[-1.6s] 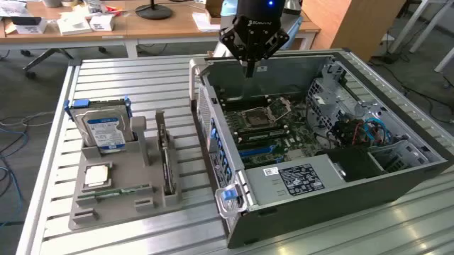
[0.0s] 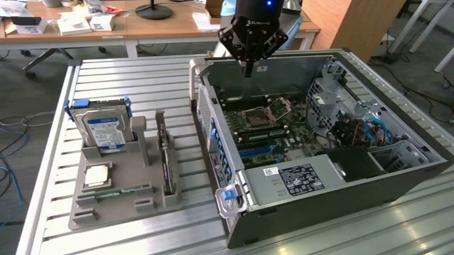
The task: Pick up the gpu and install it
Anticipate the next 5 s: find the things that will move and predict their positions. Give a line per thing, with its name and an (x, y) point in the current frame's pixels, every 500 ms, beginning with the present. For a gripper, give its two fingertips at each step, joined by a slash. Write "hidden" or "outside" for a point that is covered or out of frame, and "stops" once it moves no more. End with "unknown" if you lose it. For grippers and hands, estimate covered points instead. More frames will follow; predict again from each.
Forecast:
gripper: (245, 75)/(245, 75) (242, 75)/(241, 75) (238, 75)/(237, 75) (232, 76)/(232, 76) (224, 76)/(224, 76) (216, 77)/(215, 77) (207, 78)/(207, 78) (198, 78)/(198, 78) (189, 79)/(189, 79) (180, 80)/(180, 80) (173, 80)/(172, 80)

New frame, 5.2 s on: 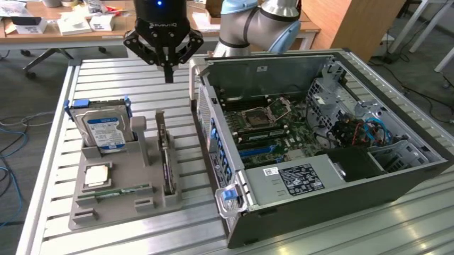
gripper: (170, 81)/(170, 81) (166, 81)/(166, 81) (162, 81)/(162, 82) (161, 82)/(161, 82) (161, 82)/(161, 82) (161, 83)/(160, 83) (161, 85)/(160, 85) (160, 87)/(160, 88) (159, 91)/(158, 91) (157, 94)/(157, 94) (154, 98)/(154, 98)

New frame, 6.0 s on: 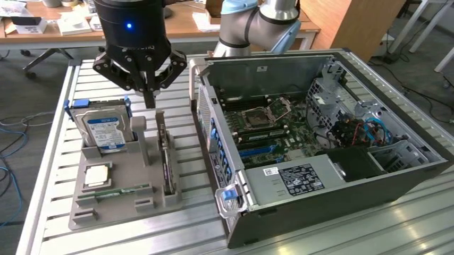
gripper: (152, 106)/(151, 106) (151, 107)/(151, 107) (151, 107)/(151, 107) (151, 107)/(151, 107) (153, 107)/(149, 107) (159, 106)/(143, 107) (162, 106)/(139, 107) (163, 108)/(140, 110) (163, 112)/(141, 113) (164, 115)/(141, 117) (164, 119)/(142, 121)

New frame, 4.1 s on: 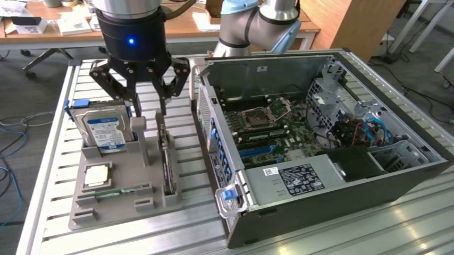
gripper: (163, 113)/(141, 114) (164, 116)/(142, 118) (164, 120)/(142, 121) (165, 123)/(143, 125) (165, 126)/(144, 128) (166, 130)/(145, 131) (166, 133)/(146, 134) (166, 136)/(146, 137) (167, 138)/(147, 140) stops

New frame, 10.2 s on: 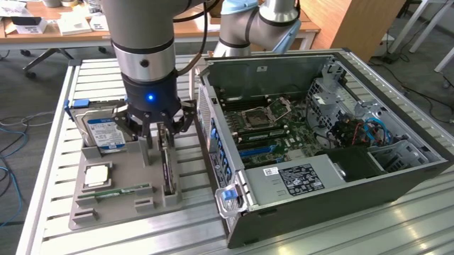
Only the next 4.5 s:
gripper: (172, 144)/(152, 145) (173, 144)/(153, 146) (173, 147)/(154, 149) (174, 149)/(154, 151) (174, 150)/(155, 152) (174, 152)/(155, 154) (174, 154)/(156, 156) stops

